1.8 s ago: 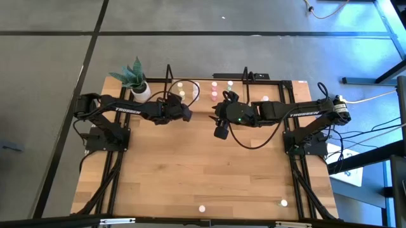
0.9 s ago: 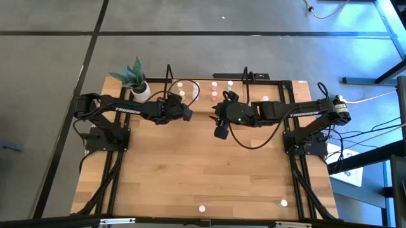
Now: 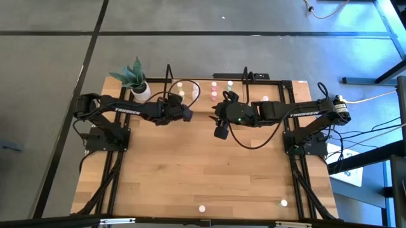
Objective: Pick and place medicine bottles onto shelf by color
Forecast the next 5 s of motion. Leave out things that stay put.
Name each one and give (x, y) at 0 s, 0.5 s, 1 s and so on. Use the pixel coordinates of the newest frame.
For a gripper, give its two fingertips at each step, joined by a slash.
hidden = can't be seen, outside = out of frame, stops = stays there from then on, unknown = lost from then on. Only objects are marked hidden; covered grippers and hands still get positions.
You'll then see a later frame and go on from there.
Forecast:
robot's left gripper: (176, 102)/(186, 106) (178, 99)/(187, 103) (177, 94)/(187, 100) (170, 95)/(180, 103) (172, 114)/(178, 125) (175, 102)/(180, 112) (177, 87)/(180, 97) (183, 89)/(183, 98) (183, 87)/(184, 96) (183, 86)/(184, 96) (182, 90)/(183, 99)
robot's right gripper: (209, 116)/(212, 108) (209, 116)/(212, 108) (209, 116)/(212, 108) (209, 116)/(212, 108) (209, 116)/(212, 108) (209, 116)/(212, 108) (208, 114)/(212, 106) (210, 106)/(213, 98) (211, 101)/(215, 93) stops

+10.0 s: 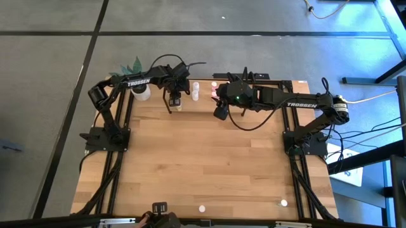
robot's left gripper: (178, 91)/(179, 95) (179, 91)/(179, 95) (179, 92)/(180, 96) (180, 92)/(180, 97) (180, 91)/(180, 98) (179, 90)/(180, 99) (178, 86)/(179, 95) (175, 81)/(178, 90) (170, 97)/(172, 108) (169, 122)/(168, 133) (166, 123)/(167, 134)

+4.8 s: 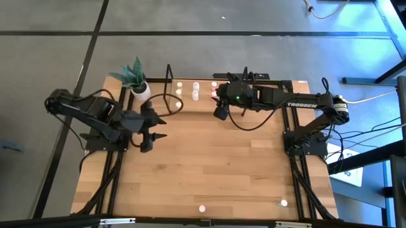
robot's left gripper: (166, 124)/(167, 135) (165, 123)/(167, 134) (165, 120)/(168, 131) (165, 120)/(168, 131) (165, 120)/(168, 131) (165, 120)/(168, 131) (165, 122)/(168, 133) (170, 142)/(170, 153) (182, 169)/(181, 181) (187, 188)/(185, 200) (194, 197)/(192, 209)
robot's right gripper: (212, 97)/(216, 90) (223, 126)/(223, 117) (237, 146)/(237, 137) (238, 157)/(237, 148) (240, 165)/(238, 158) (239, 166)/(237, 159) (234, 171)/(230, 160) (229, 171)/(225, 159) (231, 174)/(226, 162) (236, 182)/(229, 170) (236, 182)/(229, 170)

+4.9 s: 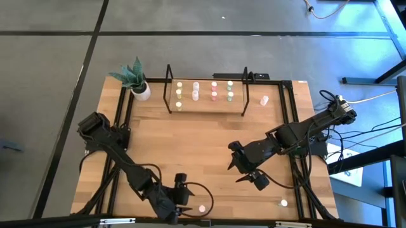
robot's left gripper: (194, 196)/(191, 208) (196, 199)/(193, 211) (199, 204)/(197, 216) (200, 204)/(198, 215) (203, 199)/(201, 210) (201, 203)/(199, 215) (201, 203)/(199, 214) (203, 202)/(202, 213) stops
robot's right gripper: (236, 182)/(229, 170) (235, 183)/(228, 171) (228, 173)/(223, 160) stops

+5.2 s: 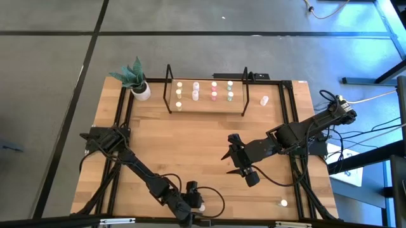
pink medicine bottle: (202, 208) (202, 207) (202, 205) (202, 203) (201, 192) (203, 170) (206, 146) (209, 123) (210, 112) (212, 108) (214, 105)
robot's left gripper: (203, 203)/(202, 214) (204, 202)/(203, 211) (204, 205)/(203, 209) (205, 204)/(204, 208) (203, 193)/(203, 197) (203, 167)/(204, 171) (208, 144)/(208, 148) (209, 122)/(210, 125) (210, 109)/(212, 111) (210, 108)/(211, 111) (215, 106)/(216, 108)
robot's right gripper: (227, 173)/(222, 160) (227, 173)/(222, 160) (227, 173)/(222, 160) (227, 173)/(222, 160) (227, 173)/(222, 160) (227, 173)/(222, 160) (219, 143)/(222, 130) (224, 132)/(229, 121) (227, 128)/(230, 116) stops

